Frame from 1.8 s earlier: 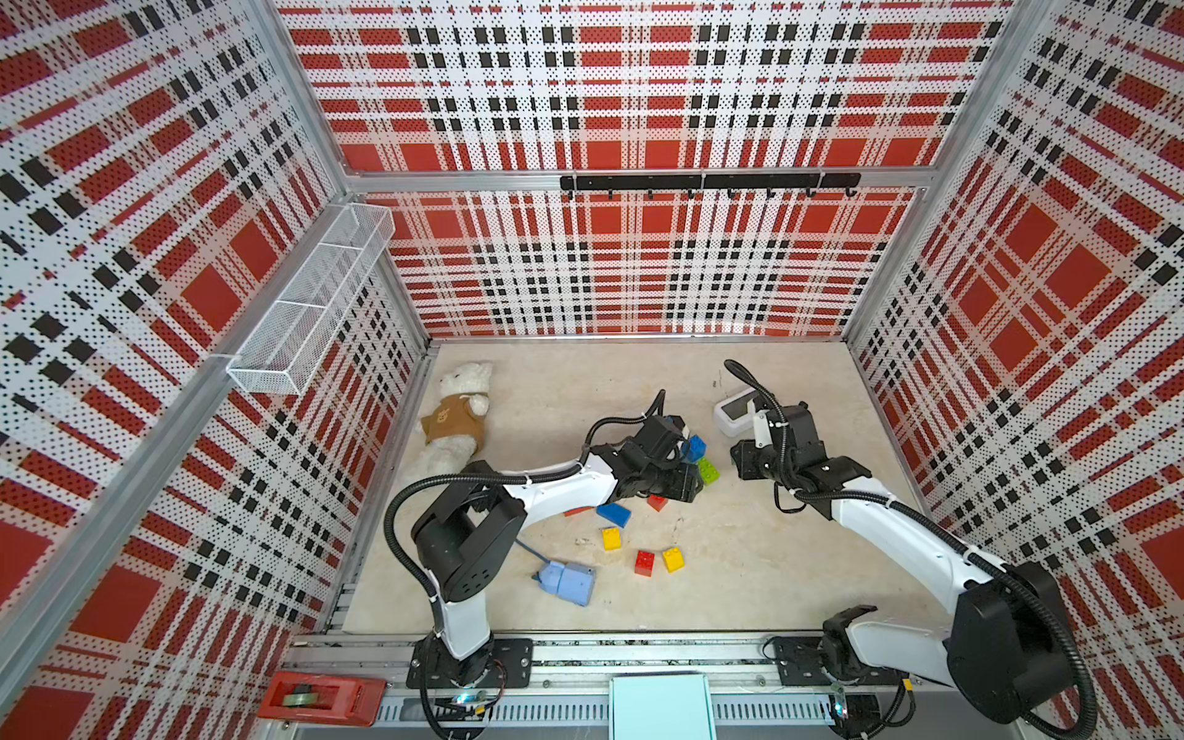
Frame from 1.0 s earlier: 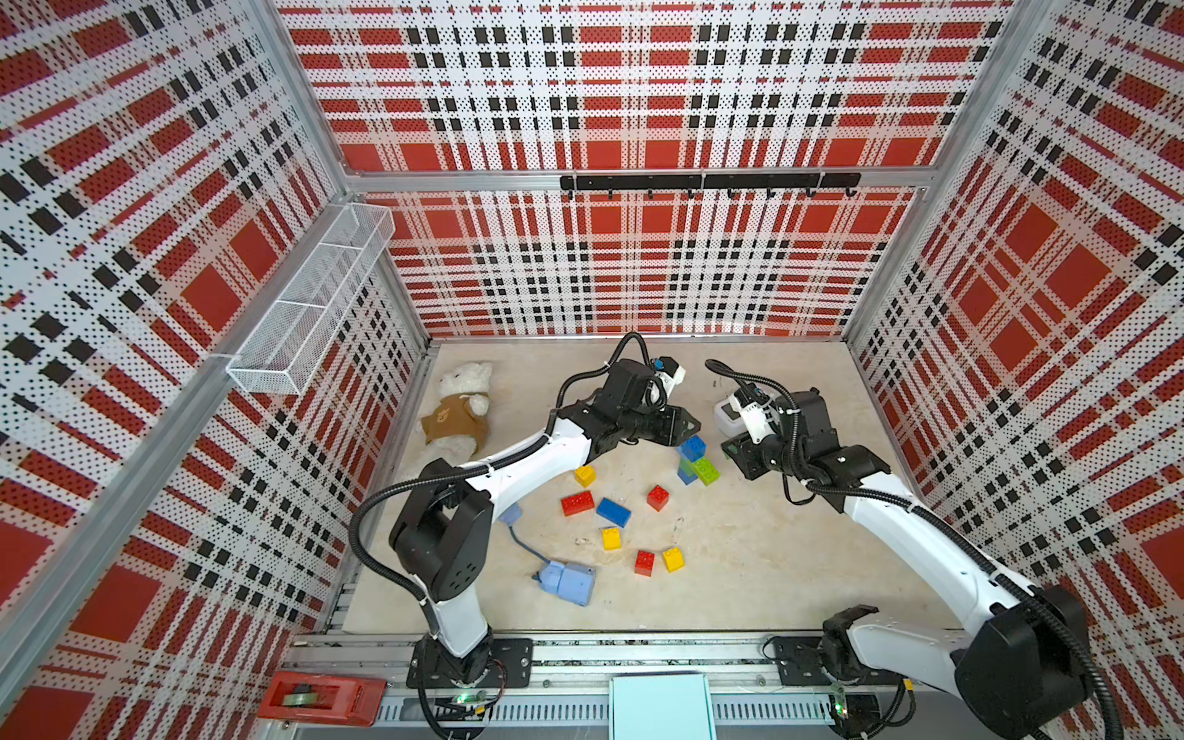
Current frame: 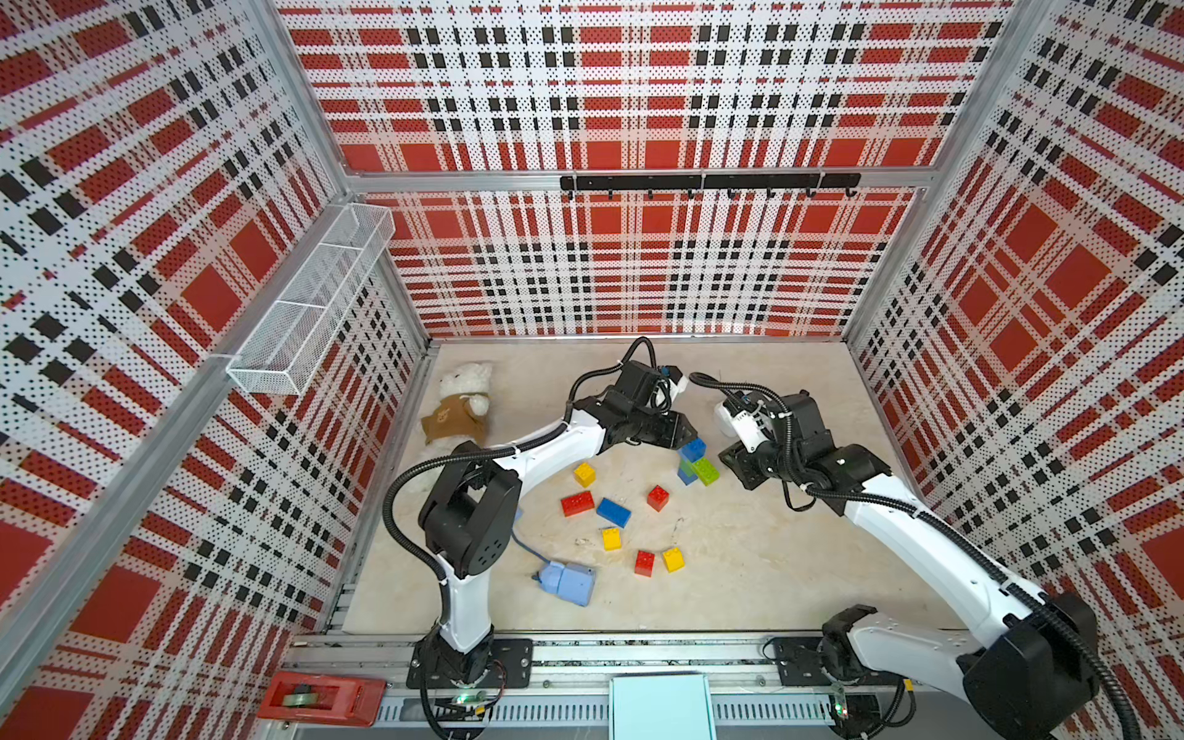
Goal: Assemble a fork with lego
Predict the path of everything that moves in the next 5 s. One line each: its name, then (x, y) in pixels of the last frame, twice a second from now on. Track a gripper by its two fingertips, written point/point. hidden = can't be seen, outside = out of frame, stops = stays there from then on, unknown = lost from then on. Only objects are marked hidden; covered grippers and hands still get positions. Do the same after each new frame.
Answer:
robot's right gripper: (720, 457)/(732, 448) (720, 457)/(732, 449) (709, 472)/(721, 463) (706, 472)/(717, 464) (704, 470)/(716, 462) (702, 468)/(714, 461) (701, 468)/(712, 461) (699, 467)/(711, 460) (699, 467)/(710, 460) (694, 470)/(714, 457) (697, 464)/(728, 457)

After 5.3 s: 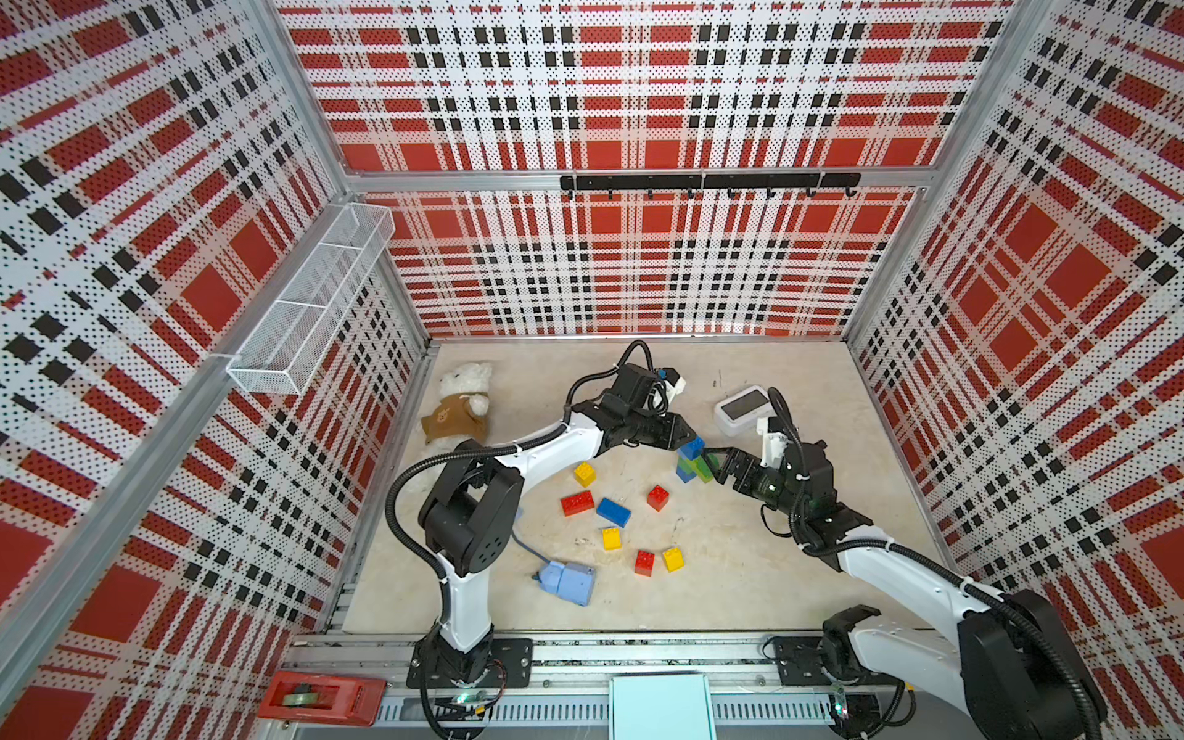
robot's left gripper: (686, 435)/(694, 436) (686, 435)/(694, 436) (686, 435)/(694, 436) (686, 435)/(694, 436) (686, 434)/(694, 436) (686, 435)/(694, 437) (689, 428)/(698, 430) (654, 428)/(665, 429) (637, 439)/(650, 439) stops
robot's right gripper: (703, 452)/(729, 463) (707, 452)/(720, 476) (705, 452)/(711, 473) (704, 455)/(708, 470) (704, 452)/(708, 471) (724, 437)/(741, 456) (704, 435)/(732, 428) (684, 445)/(708, 430) (683, 446)/(701, 433) stops

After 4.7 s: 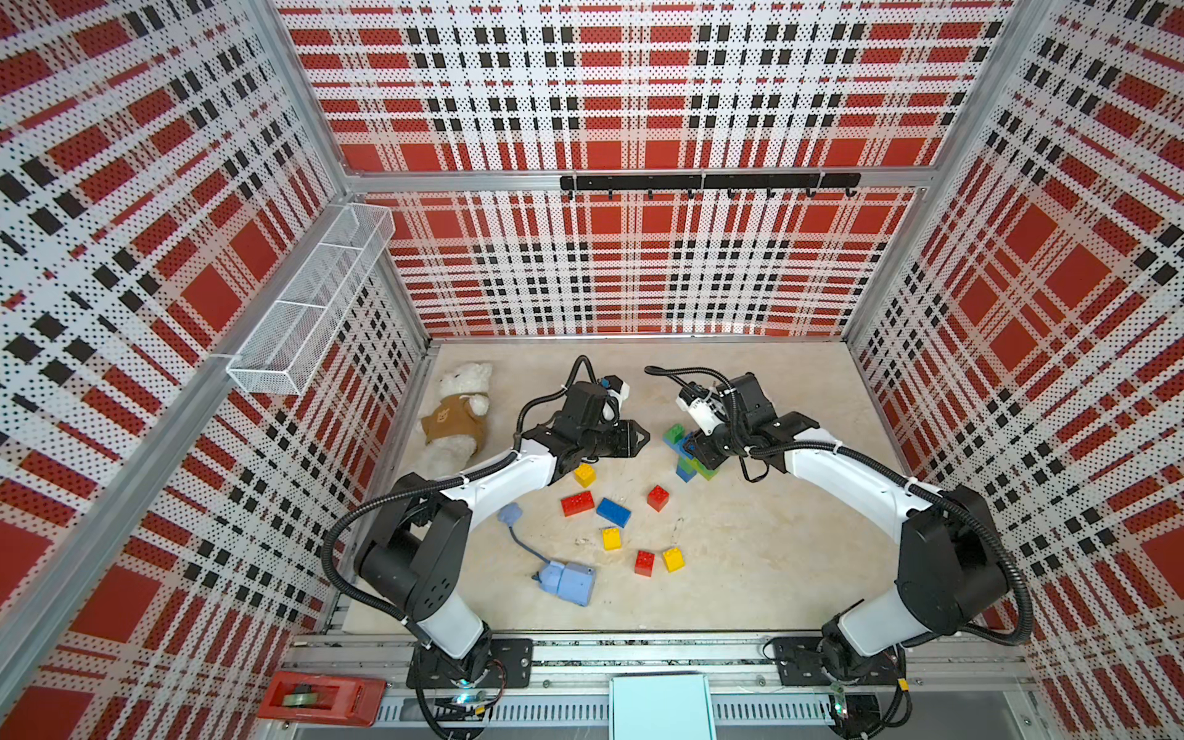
blue and green lego assembly: (690, 455) (684, 447) (677, 435) (671, 433) (671, 437) (674, 443) (677, 449) (677, 447) (677, 443) (675, 427) (672, 418)
small green lego brick: (709, 461) (705, 453) (701, 435) (695, 432) (694, 433) (695, 435) (696, 437) hidden hidden hidden hidden
robot's left gripper: (638, 437)/(651, 437) (627, 432)/(647, 431) (629, 410)/(660, 410) (634, 431)/(665, 433) (635, 446)/(666, 447) (647, 457)/(677, 458) (665, 463)/(695, 466) (581, 439)/(615, 433) (581, 443)/(615, 437) (575, 437)/(613, 429) (509, 423)/(557, 412)
robot's right gripper: (684, 448)/(694, 439) (683, 447)/(693, 439) (678, 420)/(685, 415) (675, 414)/(680, 412) (669, 409)/(679, 409) (684, 403)/(704, 400) (698, 437)/(725, 438) (663, 465)/(693, 467) (670, 451)/(692, 453) (660, 422)/(683, 424) (659, 400)/(701, 398)

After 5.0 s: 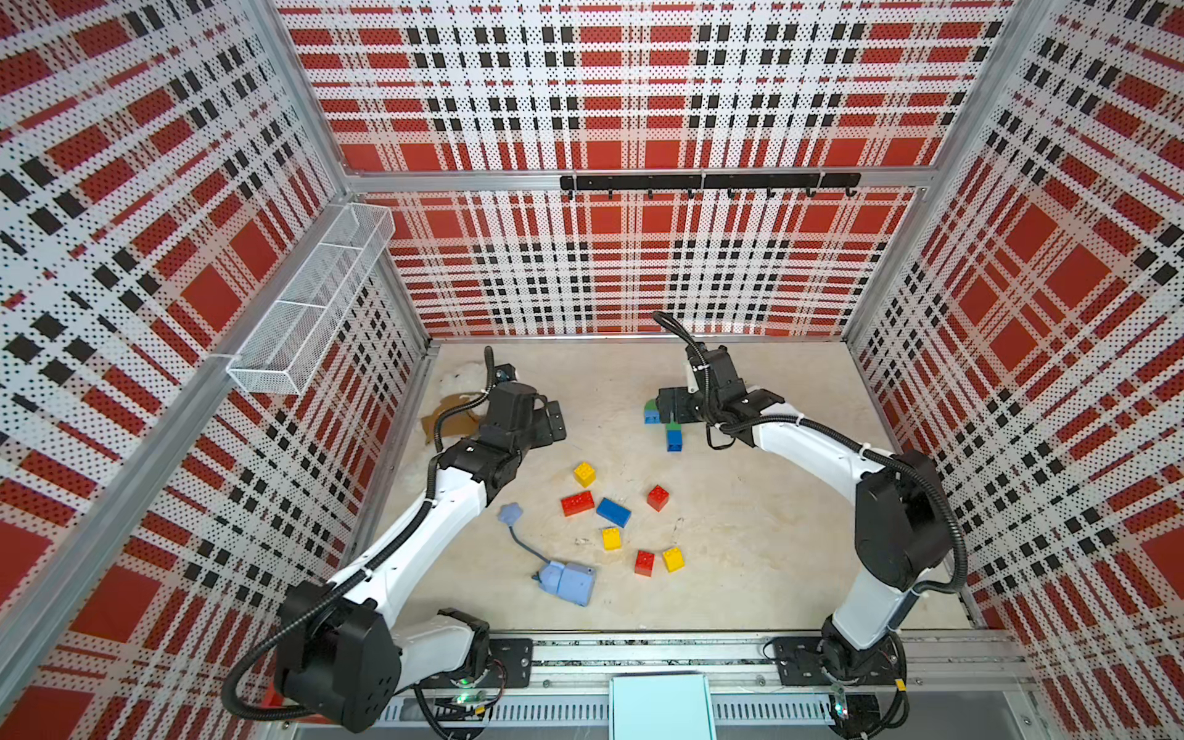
small red lego brick: (644, 562) (644, 562) (644, 562) (644, 562) (644, 562) (644, 562) (644, 562) (644, 562) (644, 562) (646, 559) (658, 532)
robot's left gripper: (507, 422)/(555, 411) (521, 453)/(565, 442) (569, 479)/(610, 474) (574, 481)/(613, 476) (582, 489)/(622, 487) (572, 514)/(612, 513) (561, 516)/(592, 504) (563, 520)/(593, 509) (565, 522)/(594, 512) (565, 521)/(594, 511) (570, 506)/(601, 497)
robot's right gripper: (657, 401)/(698, 398) (624, 469)/(655, 452) (645, 494)/(667, 478) (649, 499)/(664, 488) (652, 499)/(663, 491) (650, 535)/(661, 523) (643, 548)/(648, 533) (640, 559)/(644, 543) (638, 563)/(642, 547) (631, 564)/(635, 548) (646, 524)/(654, 512)

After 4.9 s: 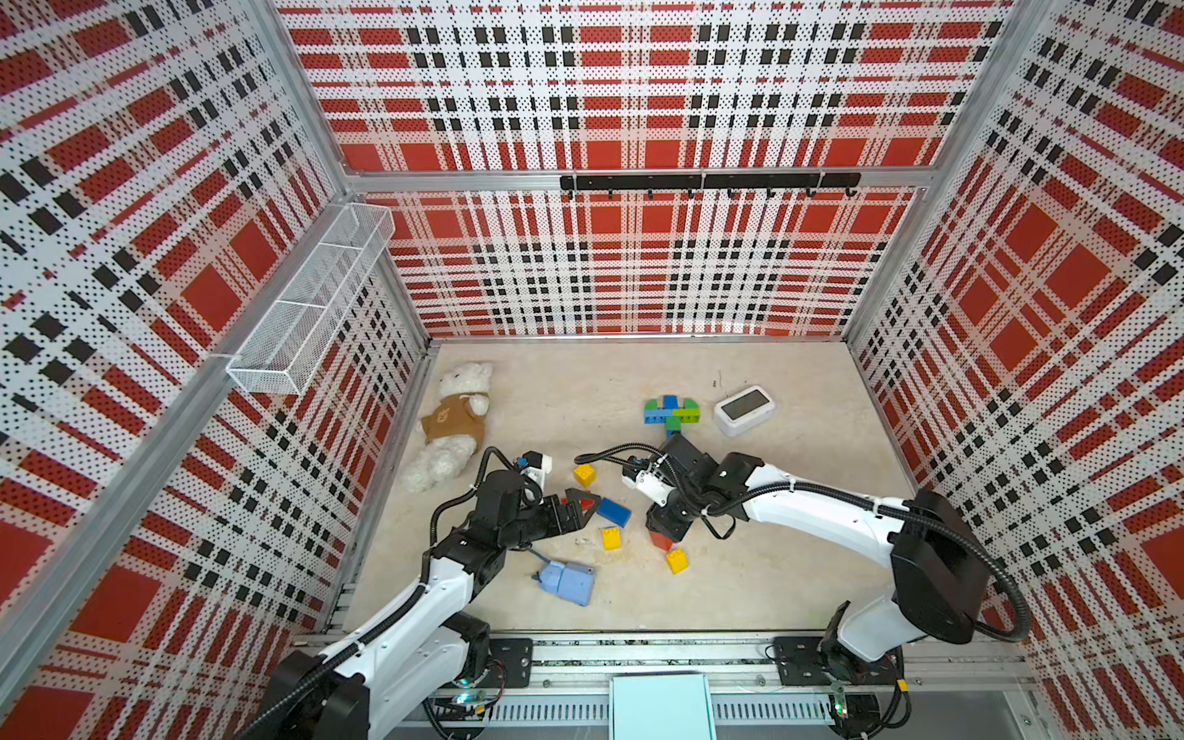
small red lego brick: (660, 536) (646, 499) (655, 493) stops
long blue lego brick: (612, 512) (612, 512) (612, 512) (612, 512) (612, 512) (612, 512) (612, 512) (612, 512) (612, 512) (644, 459) (652, 468)
robot's left gripper: (569, 509)/(599, 500) (576, 476)/(609, 469) (592, 468)/(626, 465) (598, 472)/(633, 470) (569, 462)/(601, 454) (535, 476)/(564, 460) (531, 479)/(557, 461) (532, 481)/(557, 463) (532, 482)/(557, 463) (586, 475)/(619, 470) (604, 488)/(639, 486)
robot's right gripper: (647, 528)/(655, 516) (635, 491)/(646, 481) (647, 484)/(659, 476) (644, 493)/(672, 473) (619, 474)/(639, 454) (607, 502)/(618, 487) (610, 521)/(621, 504) (612, 524)/(622, 509) (614, 522)/(622, 510) (640, 469)/(652, 462) (647, 476)/(661, 470)

